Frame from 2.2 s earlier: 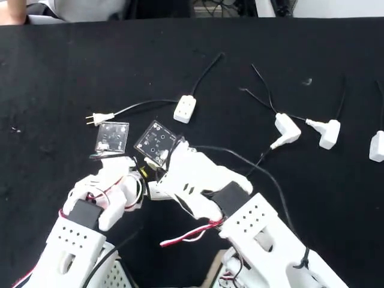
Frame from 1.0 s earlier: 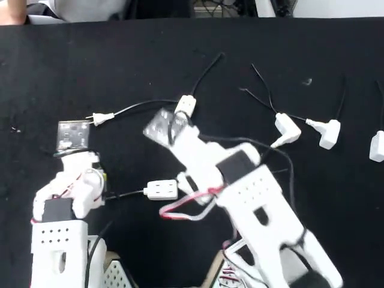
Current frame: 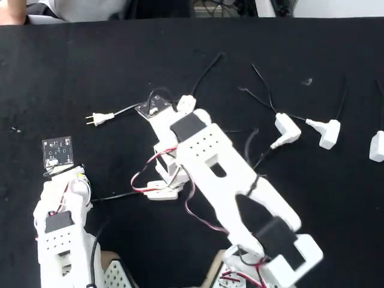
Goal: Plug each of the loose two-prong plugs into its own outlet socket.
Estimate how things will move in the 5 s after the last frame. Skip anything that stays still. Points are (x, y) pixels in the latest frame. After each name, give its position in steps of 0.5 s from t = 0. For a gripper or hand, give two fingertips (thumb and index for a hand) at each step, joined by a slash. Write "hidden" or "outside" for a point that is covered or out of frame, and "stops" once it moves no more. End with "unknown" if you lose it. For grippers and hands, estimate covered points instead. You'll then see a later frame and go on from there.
white two-prong plug with black cord: (178, 187) hidden (171, 181) (172, 182) (173, 182) (175, 182) (174, 182) (173, 181) (172, 181) (174, 185) (175, 188)
right gripper: (172, 188)/(182, 183) (169, 179)/(178, 175) (166, 183)/(176, 179) (167, 183)/(177, 179) (168, 183)/(178, 179) (169, 183)/(179, 179) (168, 182)/(178, 179) (168, 181)/(178, 178) (168, 182)/(178, 179) (169, 185)/(179, 182) (169, 187)/(179, 183)

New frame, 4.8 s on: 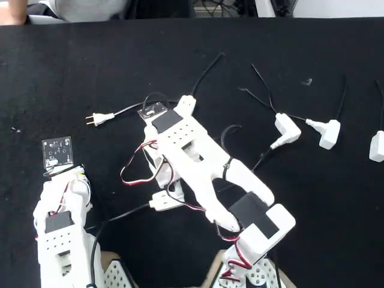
white two-prong plug with black cord: (177, 190) (171, 185) (170, 189) stops
right gripper: (171, 188)/(181, 185) (166, 185)/(175, 181) (164, 189)/(174, 184) (163, 191)/(173, 186) (163, 191)/(173, 186) (162, 191)/(172, 185) (162, 192)/(172, 187) stops

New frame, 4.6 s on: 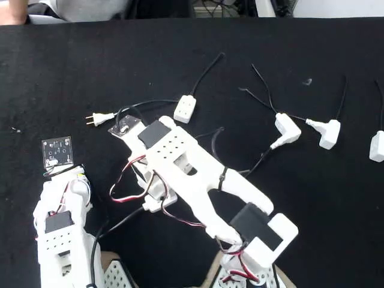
white outlet socket with black cord: (160, 200) (160, 199) (161, 199) (161, 199) (161, 198) (161, 198) (161, 198) (161, 199) (161, 199) (162, 201) (163, 208)
white two-prong plug with black cord: (168, 192) (169, 191) (169, 190) (170, 190) (170, 189) (170, 189) (170, 189) (170, 190) (170, 191) (173, 197) (179, 214)
right gripper: (161, 196)/(172, 190) (163, 194)/(173, 188) (164, 192)/(174, 187) (165, 190)/(175, 185) (165, 190)/(175, 185) (165, 190)/(175, 185) (165, 191)/(175, 186) (165, 191)/(175, 186) (165, 192)/(175, 187) (167, 198)/(177, 192) (173, 213)/(182, 207)

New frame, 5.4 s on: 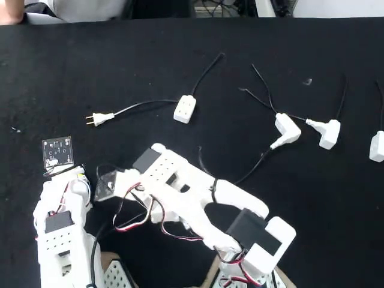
white outlet socket with black cord: (163, 210) (161, 208) (161, 207) hidden hidden hidden hidden hidden hidden (334, 104) (334, 105)
white two-prong plug with black cord: (182, 220) (179, 221) (189, 195) (208, 156) hidden hidden hidden (321, 110) hidden (324, 110) (324, 110)
left gripper: (76, 187)/(84, 182) (46, 195)/(54, 189) (37, 200)/(45, 195) (50, 194)/(58, 189) (60, 187)/(70, 182) (61, 180)/(74, 175) (62, 172)/(78, 168) (89, 131)/(112, 129) (150, 113)/(170, 113) (182, 115)/(201, 114) (186, 115)/(204, 114)
right gripper: (175, 218)/(183, 212) (173, 218)/(181, 213) (184, 191)/(193, 187) (250, 138)/(260, 137) (322, 118)/(332, 118) (324, 112)/(334, 113) (325, 106)/(336, 108) (317, 107)/(331, 110) (285, 127)/(300, 129) (276, 147)/(292, 149) (277, 148)/(293, 150)

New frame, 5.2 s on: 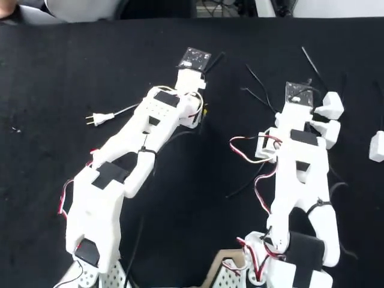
left gripper: (187, 115)/(206, 113) (166, 109)/(188, 106) (145, 103)/(170, 99) (139, 95)/(163, 90) (120, 91)/(144, 86) (80, 94)/(105, 90) (55, 101)/(80, 99) (44, 109)/(69, 107) (36, 113)/(64, 110) (54, 111)/(80, 105) (88, 104)/(109, 96)
right gripper: (277, 149)/(293, 151) (277, 149)/(293, 151) (278, 149)/(293, 151) (278, 149)/(293, 151) (266, 130)/(281, 130) (236, 104)/(251, 102) (218, 91)/(232, 87) (215, 92)/(227, 85) (217, 98)/(223, 87) (244, 93)/(251, 84) (289, 81)/(300, 78)
hand on the right: outside outside outside outside outside (200, 282)/(178, 265) (208, 272)/(187, 255) (204, 277)/(184, 264) (202, 287)/(184, 281) outside outside

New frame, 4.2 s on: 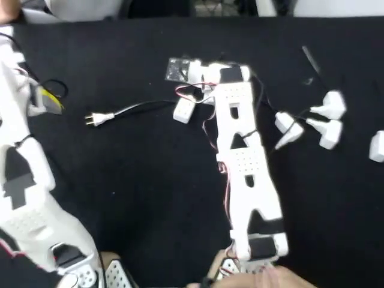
left gripper: (33, 115)/(62, 110) (67, 108)/(92, 101) (102, 101)/(121, 93) (140, 100)/(156, 90) (184, 113)/(205, 104) (192, 120)/(216, 110) (187, 121)/(212, 112) (182, 121)/(204, 113) (176, 120)/(196, 114) (171, 119)/(192, 110) (155, 125)/(176, 117)
right gripper: (218, 100)/(221, 88) (262, 88)/(271, 82) (306, 76)/(320, 76) (336, 84)/(353, 86) (341, 126)/(358, 125) (335, 152)/(352, 150) (331, 162)/(348, 160) (329, 165)/(346, 163) (327, 167)/(344, 165) (327, 163)/(344, 161) (317, 145)/(333, 145)

